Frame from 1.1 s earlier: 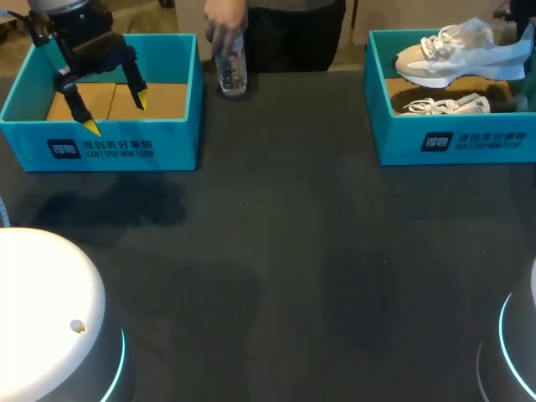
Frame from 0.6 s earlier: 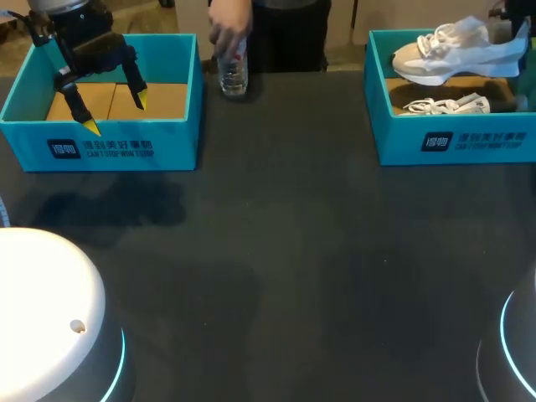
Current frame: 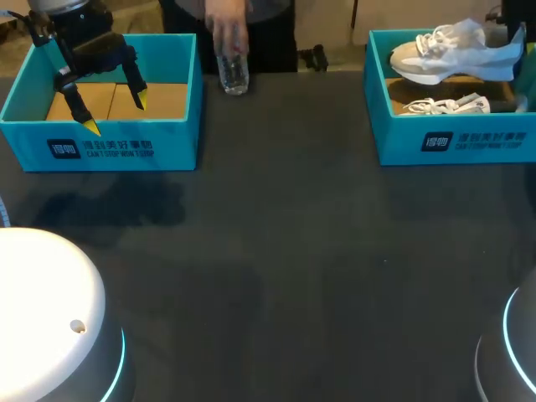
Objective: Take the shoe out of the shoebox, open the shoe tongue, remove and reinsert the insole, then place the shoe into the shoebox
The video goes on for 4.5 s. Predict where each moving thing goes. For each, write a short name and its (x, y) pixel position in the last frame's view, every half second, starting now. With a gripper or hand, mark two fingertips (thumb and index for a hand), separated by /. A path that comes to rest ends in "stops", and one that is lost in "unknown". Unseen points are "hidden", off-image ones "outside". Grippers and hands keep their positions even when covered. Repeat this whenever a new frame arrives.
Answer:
white sneaker: (459, 54) (457, 64) (451, 72) (447, 76) stops
human hand: (243, 44)/(229, 58) (240, 47)/(233, 58) (240, 47)/(232, 59) (238, 45)/(230, 57) (237, 43)/(228, 54) (240, 42)/(232, 52) (241, 39)/(235, 48) outside outside outside
robot's left gripper: (139, 111)/(100, 134) (139, 111)/(100, 134) (139, 111)/(100, 134) (139, 111)/(100, 134) (139, 111)/(100, 134) (139, 111)/(100, 134) (139, 111)/(100, 134) (139, 110)/(100, 134) (106, 82)/(80, 107) (84, 77)/(81, 105)
robot's right gripper: (521, 54)/(527, 53) (519, 65)/(524, 64) (511, 74)/(516, 74) (504, 82)/(510, 81) (502, 87)/(508, 87) (491, 77)/(519, 76) (493, 46)/(534, 48) (484, 42)/(529, 45) (459, 67)/(505, 71) (454, 72)/(500, 74)

